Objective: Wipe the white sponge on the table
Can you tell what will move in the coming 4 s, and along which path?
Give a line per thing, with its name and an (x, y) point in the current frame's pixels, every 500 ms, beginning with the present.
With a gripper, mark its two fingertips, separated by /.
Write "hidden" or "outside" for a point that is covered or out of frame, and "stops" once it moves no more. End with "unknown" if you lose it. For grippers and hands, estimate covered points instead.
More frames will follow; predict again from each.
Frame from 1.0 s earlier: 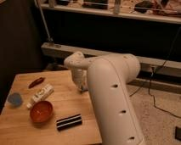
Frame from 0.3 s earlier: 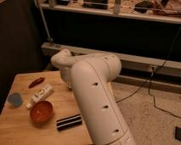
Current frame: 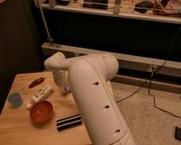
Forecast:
pale blue-white sponge: (70, 89) (66, 96) (71, 102) (81, 101) (91, 94) (89, 85) (82, 83) (75, 88) (67, 92)
white robot gripper: (65, 93)/(66, 89) (62, 101)/(63, 97) (66, 107)/(67, 102) (75, 106)/(77, 101) (86, 97)/(88, 93) (83, 88)/(85, 85) (76, 85)/(79, 82) (69, 91)/(71, 87) (62, 96)/(64, 92)

